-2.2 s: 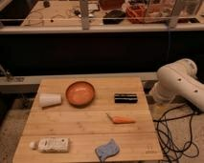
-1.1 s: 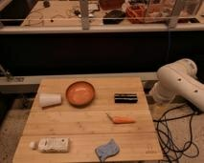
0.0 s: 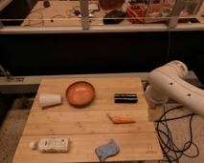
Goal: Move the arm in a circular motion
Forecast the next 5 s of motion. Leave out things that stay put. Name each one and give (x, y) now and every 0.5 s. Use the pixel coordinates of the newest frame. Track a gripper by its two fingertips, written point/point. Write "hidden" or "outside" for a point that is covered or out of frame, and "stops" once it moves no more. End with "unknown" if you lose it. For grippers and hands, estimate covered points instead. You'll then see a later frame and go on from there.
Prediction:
robot's right gripper: (151, 121)/(144, 97) (144, 126)/(135, 101) (140, 128)/(129, 104) (127, 129)/(116, 106) (118, 127)/(106, 104) (112, 124)/(101, 102) (107, 120)/(95, 100) (105, 115)/(93, 96) (99, 111)/(86, 93) (106, 108)/(93, 91) (108, 105)/(95, 88)

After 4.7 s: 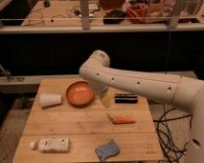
robot's right gripper: (107, 107)/(94, 90) (109, 104)/(95, 87) (113, 101)/(100, 85) (119, 101)/(107, 85) (119, 99)/(112, 89) (124, 97)/(122, 94) (135, 103)/(130, 94) (147, 110)/(134, 91) (145, 117)/(131, 96) (142, 119)/(127, 99) (135, 123)/(119, 104)

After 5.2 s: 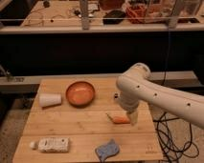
robot's right gripper: (133, 124)/(116, 104) (123, 124)/(106, 106) (115, 120)/(98, 103) (112, 117)/(94, 101) (106, 114)/(89, 100) (99, 111)/(82, 98) (102, 108)/(84, 96) (105, 106)/(87, 94) (108, 104)/(90, 92) (111, 102)/(93, 91) (117, 100)/(99, 88)

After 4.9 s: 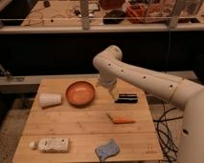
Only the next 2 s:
robot's right gripper: (115, 100)/(97, 88) (122, 99)/(105, 86) (131, 99)/(114, 86) (136, 104)/(119, 90) (135, 108)/(117, 93)

